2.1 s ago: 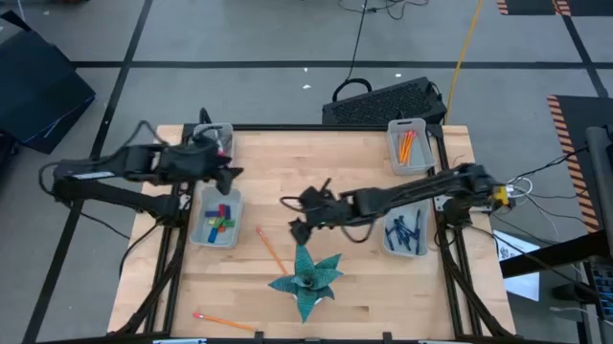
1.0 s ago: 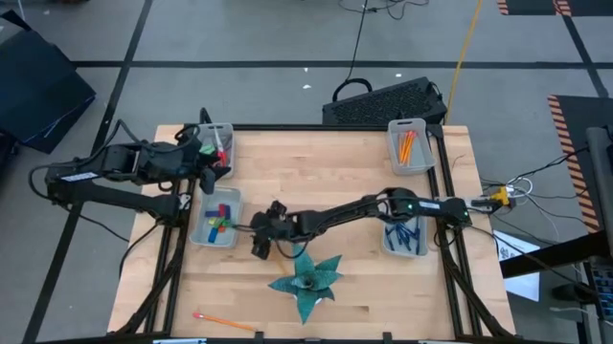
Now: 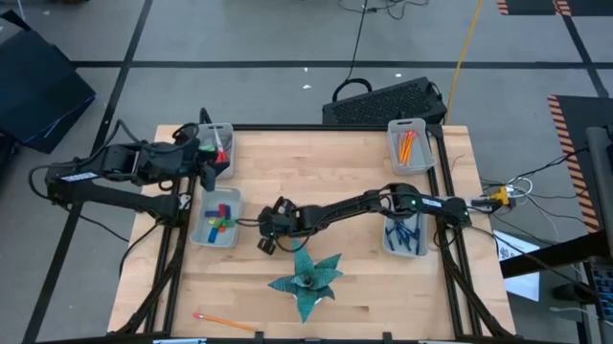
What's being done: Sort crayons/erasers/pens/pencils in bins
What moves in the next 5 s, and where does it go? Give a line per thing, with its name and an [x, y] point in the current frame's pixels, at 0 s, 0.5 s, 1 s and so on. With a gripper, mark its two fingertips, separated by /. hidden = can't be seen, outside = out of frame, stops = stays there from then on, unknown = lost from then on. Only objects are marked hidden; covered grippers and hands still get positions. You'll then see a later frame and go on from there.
orange pencil: hidden hidden [420, 145] [417, 150] [415, 156] hidden [414, 159] stops
robot's left gripper: [220, 154]/[230, 163] [219, 153]/[229, 165] [227, 163]/[236, 175] [245, 195]/[251, 209] [243, 209]/[247, 224] [250, 225]/[249, 243] [246, 291]/[240, 310] [230, 319]/[227, 331] [199, 323]/[197, 332] [200, 316]/[199, 323] [201, 314]/[200, 321]
robot's right gripper: [268, 223]/[268, 223] [310, 144]/[311, 143] [418, 122]/[419, 122] [417, 127]/[418, 128] [409, 136]/[418, 136] [383, 131]/[394, 126] [361, 172]/[367, 160] [366, 196]/[370, 182] [368, 218]/[372, 204] [365, 229]/[368, 215] [365, 230]/[368, 215]

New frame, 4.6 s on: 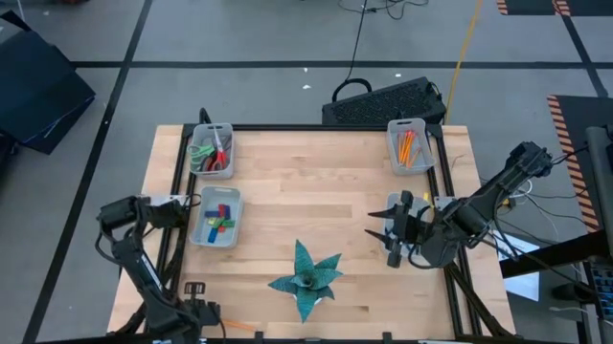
orange pencil: [225, 322] [226, 319] [226, 309] [238, 264] [319, 196] [349, 197] [358, 185] [366, 166] [383, 156] [402, 153] hidden
robot's left gripper: [199, 315]/[198, 322] [202, 315]/[201, 319] [203, 314]/[203, 315] [241, 244]/[241, 245] [312, 197]/[312, 198] [349, 198]/[349, 200] [346, 196]/[346, 198] [317, 176]/[317, 191] [252, 143]/[254, 161] [253, 151]/[256, 164] [262, 154]/[264, 167]
robot's right gripper: [365, 229]/[368, 215] [365, 231]/[368, 217] [372, 241]/[374, 227] [363, 243]/[367, 225] [347, 221]/[353, 198] [340, 205]/[347, 185] [347, 199]/[349, 193] [348, 178]/[348, 176] [369, 129]/[369, 128] [399, 132]/[398, 131] [403, 147]/[402, 146]

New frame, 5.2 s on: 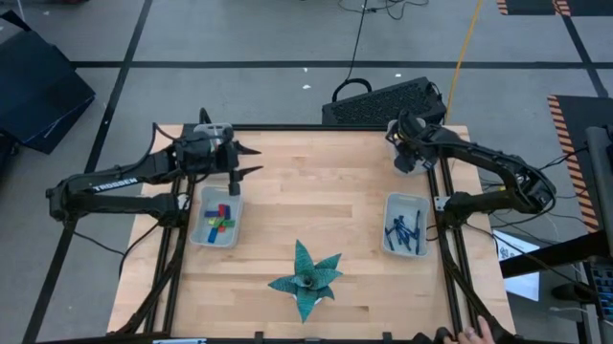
robot's left gripper: [262, 154]/[263, 167] [260, 149]/[262, 162] [257, 135]/[260, 147] [254, 132]/[259, 141] [253, 153]/[254, 165] [234, 164]/[236, 174] [229, 172]/[230, 184] [239, 195]/[239, 207] [242, 209]/[239, 222] stops
robot's right gripper: [404, 147]/[404, 147] [407, 148]/[398, 141] [362, 157]/[362, 148] [373, 173]/[373, 173] [389, 215]/[388, 215] [394, 217]/[394, 216] [417, 229]/[416, 228] [417, 231]/[417, 230] [395, 234]/[394, 234] stops

